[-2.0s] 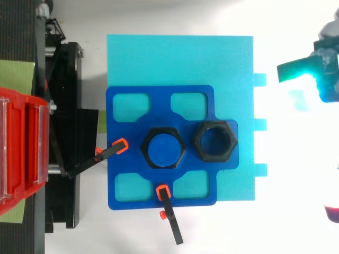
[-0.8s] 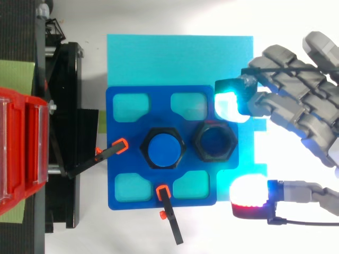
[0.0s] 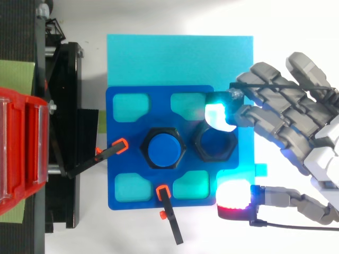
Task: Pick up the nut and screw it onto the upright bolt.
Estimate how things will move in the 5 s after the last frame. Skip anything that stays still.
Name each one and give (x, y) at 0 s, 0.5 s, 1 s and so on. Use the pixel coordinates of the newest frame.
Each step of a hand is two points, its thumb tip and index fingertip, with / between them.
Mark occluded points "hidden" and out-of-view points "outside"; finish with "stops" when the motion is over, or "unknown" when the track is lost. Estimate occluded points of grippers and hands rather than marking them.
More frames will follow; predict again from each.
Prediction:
black hex nut: (215, 141) (215, 141) (215, 141) (215, 141) (215, 141) (223, 141) (230, 140) (230, 131) (220, 126) (185, 144) (176, 146)
five-fingered robot hand: (229, 193)/(216, 119) (229, 182)/(220, 107) (225, 181)/(218, 107) (221, 180)/(216, 108) (218, 179)/(215, 110) (226, 177)/(224, 110) (233, 176)/(233, 110) (238, 172)/(230, 93) (234, 173)/(216, 81) (203, 189)/(177, 102) (193, 188)/(168, 107)

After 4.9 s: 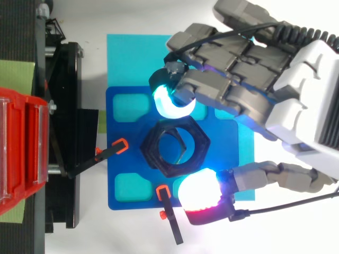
black hex nut: (177, 147) (172, 145) (170, 147) (166, 149) (164, 151) (164, 155) (164, 151) (165, 148) (165, 151) (165, 154) (166, 150)
five-fingered robot hand: (195, 189)/(169, 107) (187, 184)/(163, 108) (185, 186)/(161, 110) (181, 187)/(158, 114) (179, 188)/(156, 116) (178, 192)/(155, 120) (179, 188)/(154, 116) (180, 185)/(156, 113) (179, 188)/(156, 115) (179, 192)/(156, 120) (182, 186)/(157, 115)

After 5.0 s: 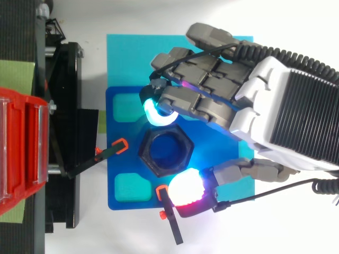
five-fingered robot hand: (182, 186)/(157, 115) (184, 185)/(160, 114) (184, 184)/(157, 112) (181, 182)/(142, 105) (174, 203)/(127, 115) (170, 221)/(118, 127) (170, 226)/(121, 135) (173, 217)/(130, 132) (176, 209)/(137, 128) (176, 200)/(142, 126) (176, 185)/(151, 121)

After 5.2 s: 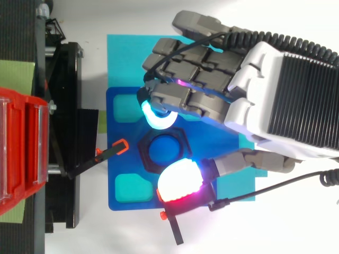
five-fingered robot hand: (175, 179)/(156, 119) (174, 171)/(152, 107) (173, 164)/(148, 95) (172, 157)/(144, 84) (171, 186)/(128, 107) (171, 216)/(113, 130) (172, 228)/(110, 141) (176, 227)/(115, 145) (179, 226)/(120, 148) (181, 222)/(126, 148) (184, 210)/(131, 139)

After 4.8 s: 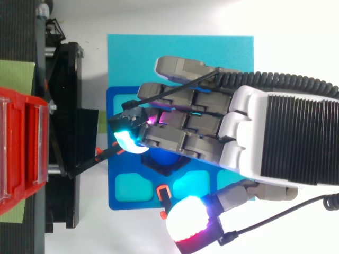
five-fingered robot hand: (182, 218)/(128, 144) (186, 197)/(136, 131) (190, 177)/(154, 123) (186, 182)/(143, 114) (180, 211)/(131, 134) (169, 220)/(119, 147) (164, 213)/(114, 144) (163, 211)/(114, 141) (163, 209)/(116, 138) (165, 213)/(118, 141) (172, 206)/(128, 136)

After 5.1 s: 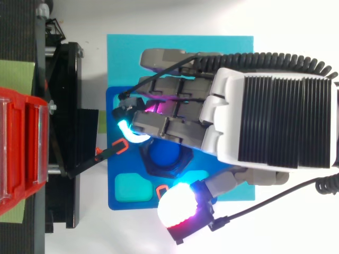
five-fingered robot hand: (173, 204)/(130, 134) (179, 193)/(145, 127) (184, 182)/(161, 121) (187, 171)/(180, 119) (188, 167)/(171, 105) (168, 185)/(130, 110) (158, 199)/(107, 122) (160, 207)/(103, 131) (163, 212)/(109, 139) (167, 217)/(116, 147) (173, 210)/(124, 143)

